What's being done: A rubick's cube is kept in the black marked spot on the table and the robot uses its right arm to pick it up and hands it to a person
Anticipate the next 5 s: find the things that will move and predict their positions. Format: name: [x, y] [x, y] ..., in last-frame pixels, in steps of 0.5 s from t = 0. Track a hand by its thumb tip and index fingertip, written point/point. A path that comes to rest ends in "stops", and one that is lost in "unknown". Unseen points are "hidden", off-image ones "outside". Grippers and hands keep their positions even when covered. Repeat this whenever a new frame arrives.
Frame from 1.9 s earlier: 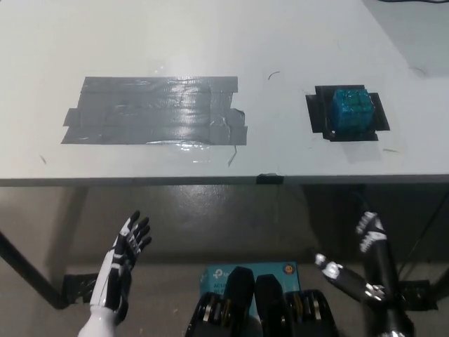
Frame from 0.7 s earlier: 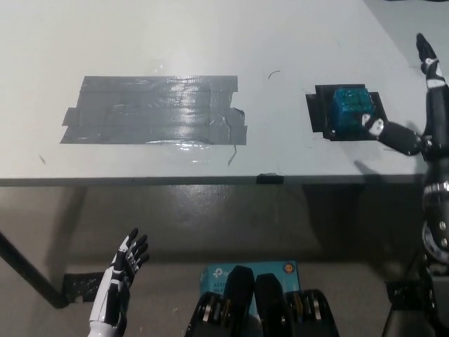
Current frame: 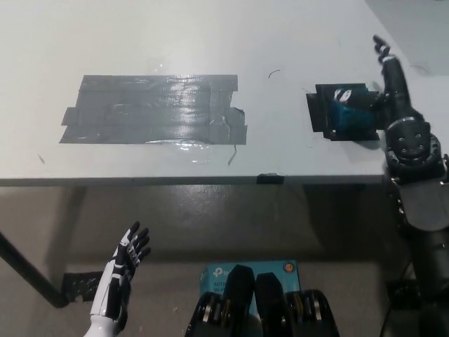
blue wrapped cube: [352, 111] [352, 111] [352, 111] [352, 111] [350, 108] [358, 101] [368, 99] [373, 59] [381, 21] hidden [260, 29]
left robot hand: [120, 245]/[138, 223] [120, 244]/[138, 221] [120, 241]/[137, 218] [119, 238]/[136, 216] [119, 235]/[137, 212] [119, 231]/[136, 207] [119, 227]/[136, 204] stops
right robot hand: [333, 95]/[375, 36] [326, 110]/[362, 62] [328, 110]/[365, 64] [326, 114]/[362, 70] [326, 110]/[360, 72] [339, 97]/[368, 73] [354, 90]/[375, 77] [373, 40]/[397, 40] [372, 46]/[395, 0] [297, 3]/[314, 0] [248, 55]/[271, 1]
human hand: outside outside outside outside outside outside outside outside outside [272, 36]/[293, 52] [239, 4]/[253, 41]

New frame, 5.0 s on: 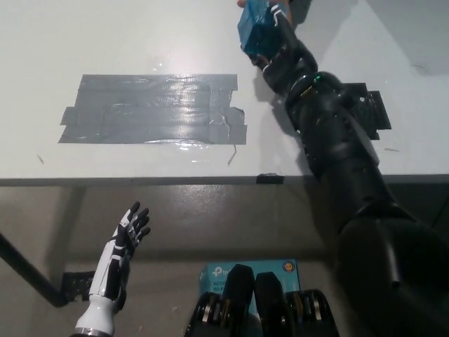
blue wrapped cube: [260, 29] [256, 45] [268, 31] [279, 17] [284, 14] [283, 22] [270, 28] [264, 32] hidden hidden hidden
left robot hand: [120, 225]/[138, 202] [121, 225]/[138, 202] [121, 224]/[139, 201] [122, 223]/[139, 200] [122, 221]/[140, 198] [122, 219]/[140, 196] [122, 219]/[140, 196] [122, 219]/[140, 196] [122, 219]/[140, 196] [123, 218]/[140, 196] [125, 215]/[142, 193]
right robot hand: [248, 55]/[271, 1] [245, 68]/[263, 22] [264, 56]/[271, 8] [277, 30]/[289, 0] [274, 5]/[304, 0] [269, 9]/[300, 0] [254, 20]/[283, 0] [245, 44]/[279, 4] [247, 44]/[282, 0] [253, 4]/[303, 0] [287, 94]/[339, 62]
human hand: [239, 4]/[253, 41] [241, 20]/[255, 57] [244, 45]/[259, 66] [249, 59]/[265, 70] [254, 56]/[270, 67] [258, 54]/[274, 64] [252, 44]/[267, 58] [242, 48]/[258, 57] outside outside outside

